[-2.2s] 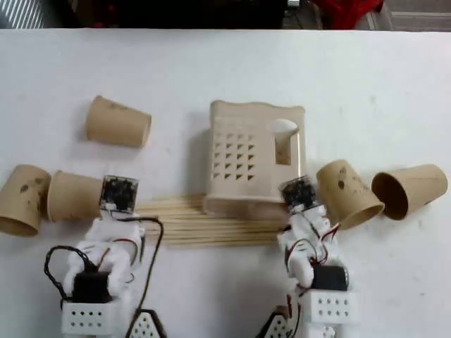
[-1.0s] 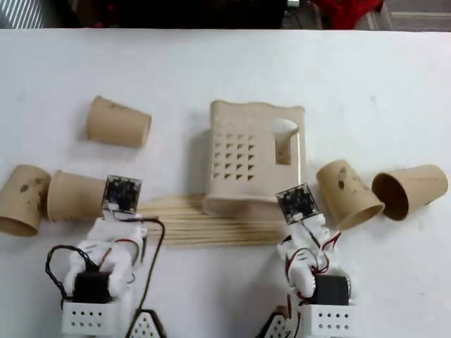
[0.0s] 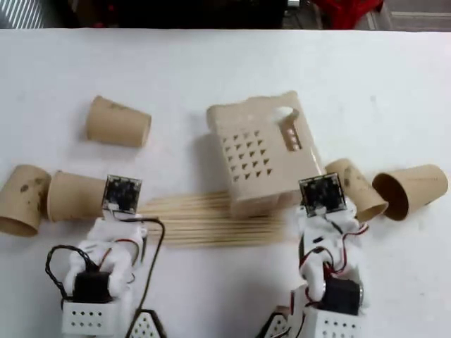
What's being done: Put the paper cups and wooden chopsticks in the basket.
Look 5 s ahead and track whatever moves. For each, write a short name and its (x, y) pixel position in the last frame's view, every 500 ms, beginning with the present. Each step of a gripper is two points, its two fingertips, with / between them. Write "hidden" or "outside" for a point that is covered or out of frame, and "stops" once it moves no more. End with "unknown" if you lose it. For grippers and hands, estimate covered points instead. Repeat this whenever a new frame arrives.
beige plastic basket: (266, 154) (266, 156) (267, 158) (269, 160) (271, 162) (250, 116) (233, 96) (231, 98) (231, 93) (229, 96) (226, 118)
brown paper cup: (409, 190) (409, 190) (411, 190) (414, 190) (416, 189) (420, 196) stops
brown paper cup: (354, 193) (355, 192) (359, 190) (365, 188) (370, 185) (355, 188) (346, 190) stops
left gripper: (126, 217)/(118, 215) (126, 217)/(118, 215) (126, 217)/(118, 215) (126, 217)/(118, 215) (126, 217)/(118, 215) (126, 217)/(118, 215) (128, 215)/(119, 213) (125, 182)/(106, 178) (116, 95)/(78, 92) (126, 34)/(77, 32) (146, 45)/(96, 41)
right gripper: (312, 206)/(321, 204) (312, 174)/(321, 171) (304, 154)/(314, 151) (295, 138)/(305, 135) (285, 121)/(295, 118) (279, 86)/(288, 85) (266, 70)/(275, 68) (264, 70)/(273, 69) (264, 67)/(273, 65) (263, 67)/(272, 66) (259, 84)/(269, 81)

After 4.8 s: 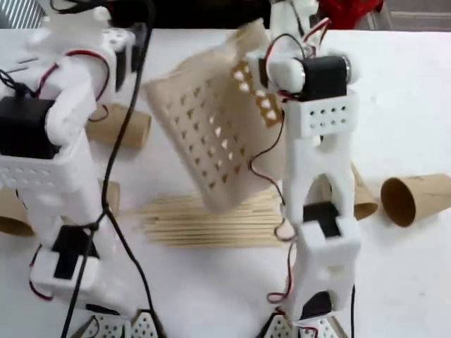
beige plastic basket: (229, 118) (221, 118) (212, 118) (211, 118) (211, 118) (216, 118) (225, 114) (244, 108) (250, 107) (259, 113) (259, 113)
left gripper: (141, 32)/(88, 32) (153, 64)/(109, 56) (165, 96)/(130, 80) (172, 111)/(144, 93) (178, 121)/(157, 103) (188, 120)/(170, 104) (200, 104)/(182, 89) (197, 92)/(180, 78) (190, 88)/(172, 75) (173, 78)/(152, 69) (126, 76)/(103, 74)
right gripper: (262, 82)/(271, 80) (255, 88)/(266, 84) (248, 95)/(260, 88) (248, 102)/(260, 95) (251, 108)/(262, 102) (255, 107)/(265, 102) (260, 105)/(271, 101) (269, 94)/(280, 90) (290, 99)/(300, 97) (319, 108)/(332, 106) (268, 91)/(289, 80)

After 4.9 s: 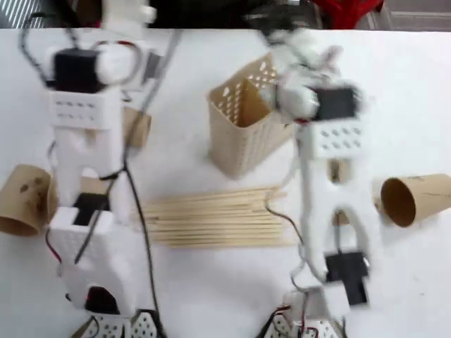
beige plastic basket: (259, 113) (259, 113) (256, 115) (218, 113) (192, 115) (194, 115) (192, 114) (193, 114) (201, 115) (209, 128) (217, 135)
left gripper: (147, 74)/(123, 70) (44, 83)/(23, 86) (51, 86)/(30, 89) (51, 86)/(30, 89) (51, 86)/(30, 89) (52, 87)/(31, 90) (54, 87)/(32, 90) (54, 87)/(32, 90) (54, 87)/(32, 90) (56, 87)/(35, 91) (59, 89)/(38, 92)
right gripper: (271, 88)/(292, 79) (252, 101)/(276, 85) (254, 104)/(264, 97) (218, 100)/(228, 99) (213, 98)/(223, 96) (209, 99)/(222, 96) (233, 80)/(256, 73) (235, 87)/(254, 80) (251, 92)/(260, 89) (258, 103)/(268, 100) (270, 111)/(285, 108)

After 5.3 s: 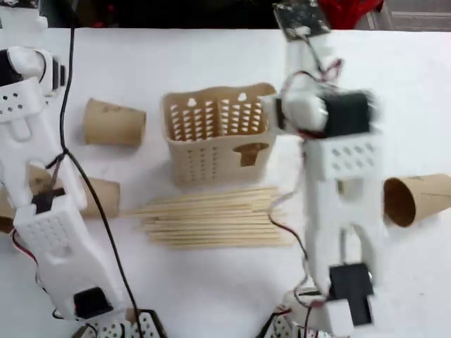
brown paper cup: (419, 199) (419, 199) (419, 199) (420, 199) (420, 194) (414, 178) (407, 161) (334, 117) (245, 103) (248, 105) (250, 108)
left gripper: (62, 90)/(41, 92) (71, 118)/(50, 116) (102, 170)/(80, 163) (116, 205)/(93, 196) (118, 207)/(94, 199) (118, 206)/(101, 200) (118, 205)/(107, 201) stops
right gripper: (281, 113)/(303, 108) (345, 162)/(375, 144) (386, 200)/(422, 175) (393, 204)/(427, 188) (400, 200)/(432, 186) (411, 186)/(431, 178) (421, 171)/(431, 170) (352, 129)/(362, 129) (266, 113)/(276, 111) (268, 107)/(284, 106) (284, 121)/(306, 116)

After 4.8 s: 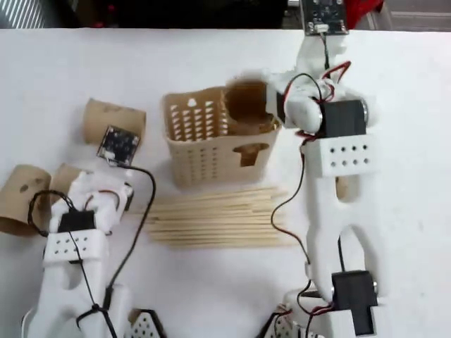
brown paper cup: (346, 190) (346, 190) (346, 190) (346, 190) (344, 188) (338, 184) (338, 176) (311, 107) (285, 108) (259, 109) (249, 110)
left gripper: (121, 205)/(110, 201) (121, 205)/(110, 201) (121, 205)/(110, 201) (121, 205)/(110, 201) (121, 205)/(110, 201) (121, 205)/(110, 201) (121, 205)/(110, 201) (121, 205)/(110, 201) (121, 205)/(110, 201) (121, 205)/(110, 201) (94, 208)/(79, 210)
right gripper: (269, 103)/(289, 103) (306, 149)/(332, 136) (343, 195)/(375, 169) (353, 210)/(382, 178) (353, 212)/(373, 185) (345, 205)/(354, 197) (352, 176)/(361, 172) (334, 124)/(345, 122) (307, 117)/(321, 115) (281, 110)/(298, 108) (279, 135)/(297, 132)

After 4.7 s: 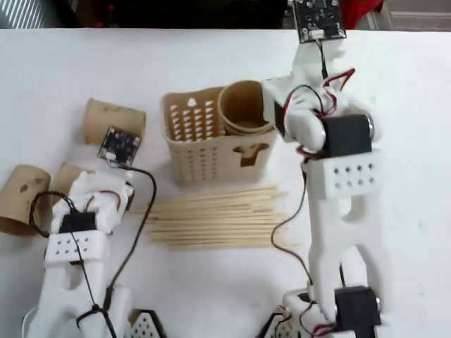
brown paper cup: (22, 201) (22, 201) (22, 201) (21, 200) (18, 197) (10, 192) hidden (211, 41) (215, 53) (222, 74) (229, 95)
brown paper cup: (85, 192) (84, 193) (83, 194) (83, 193) (82, 190) (76, 195) stops
left gripper: (121, 205)/(110, 201) (76, 210)/(59, 216) (36, 215)/(11, 229) (41, 218)/(19, 234) (40, 205)/(21, 221) (23, 203)/(13, 211) outside (206, 70)/(194, 60) (208, 79)/(197, 69) (212, 93)/(203, 84) (216, 108)/(209, 99)
right gripper: (270, 108)/(289, 105) (285, 153)/(302, 149) (299, 196)/(313, 192) (293, 211)/(303, 207) (292, 206)/(301, 203) (292, 207)/(301, 204) (294, 207)/(303, 204) (307, 206)/(316, 204) (313, 209)/(322, 207) (312, 212)/(321, 211) (311, 216)/(320, 215)

